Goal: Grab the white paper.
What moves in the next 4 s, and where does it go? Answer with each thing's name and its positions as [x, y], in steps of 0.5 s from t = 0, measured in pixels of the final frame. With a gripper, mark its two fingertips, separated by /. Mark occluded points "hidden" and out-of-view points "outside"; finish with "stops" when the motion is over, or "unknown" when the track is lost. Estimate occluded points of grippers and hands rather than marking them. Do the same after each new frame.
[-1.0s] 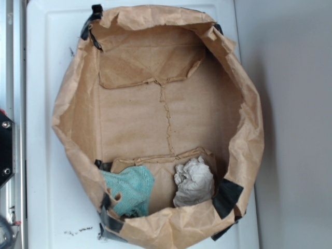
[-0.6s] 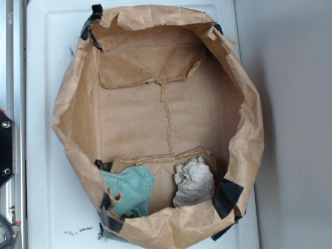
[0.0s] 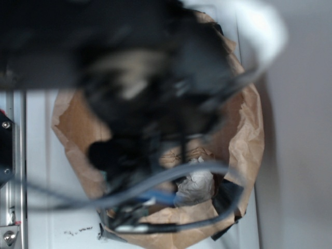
black robot gripper: [132, 130]/[184, 135] [158, 123]/[208, 128] [155, 129]/[195, 138] [175, 161]/[214, 171] [181, 171]/[213, 180] [182, 176]/[208, 184] [184, 182]/[202, 187] [171, 181]/[187, 186] [143, 127]/[160, 131]

